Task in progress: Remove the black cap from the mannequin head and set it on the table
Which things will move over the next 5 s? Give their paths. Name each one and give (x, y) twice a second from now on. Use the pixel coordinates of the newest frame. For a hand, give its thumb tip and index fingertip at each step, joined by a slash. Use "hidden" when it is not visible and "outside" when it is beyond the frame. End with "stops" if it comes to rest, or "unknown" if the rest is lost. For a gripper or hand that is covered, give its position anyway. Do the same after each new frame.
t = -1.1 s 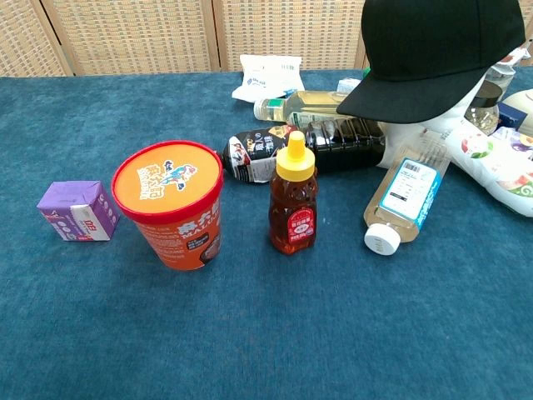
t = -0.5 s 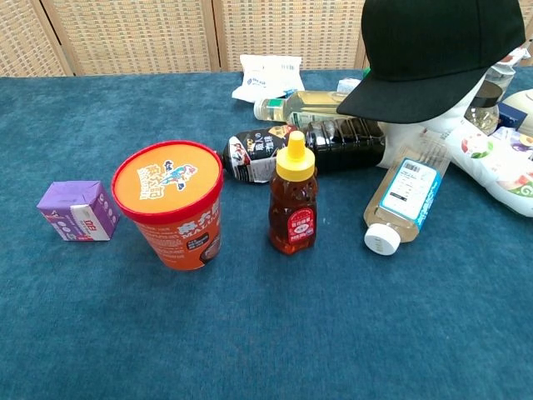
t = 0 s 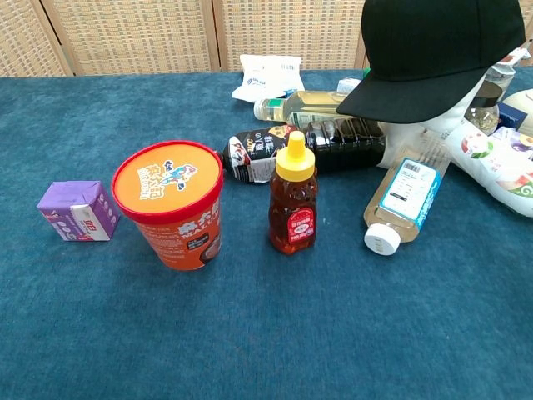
black baseball cap: (433, 54) (433, 54) (433, 54) (433, 54) (433, 54) (432, 51) (429, 36) (421, 14) (412, 2) hidden hidden
five-fingered robot hand: outside (516, 159)/(456, 59) (480, 155)/(406, 68) (454, 143)/(385, 73) (433, 127)/(378, 77) (420, 109)/(395, 84) (409, 89)/(401, 75) (402, 48)/(395, 37) (403, 5)/(396, 0) outside outside

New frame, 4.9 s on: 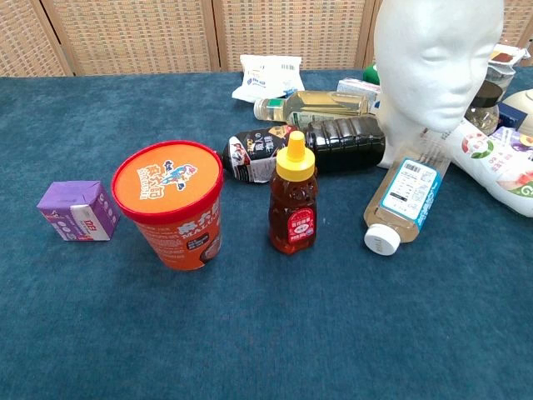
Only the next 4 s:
black baseball cap: hidden hidden hidden (243, 12) (287, 66) (329, 85) (342, 91) stops
five-fingered robot hand: outside outside outside (233, 0)/(217, 0) (254, 100)/(240, 86) (311, 133)/(261, 84) (372, 165)/(258, 53) (442, 177)/(338, 60) outside

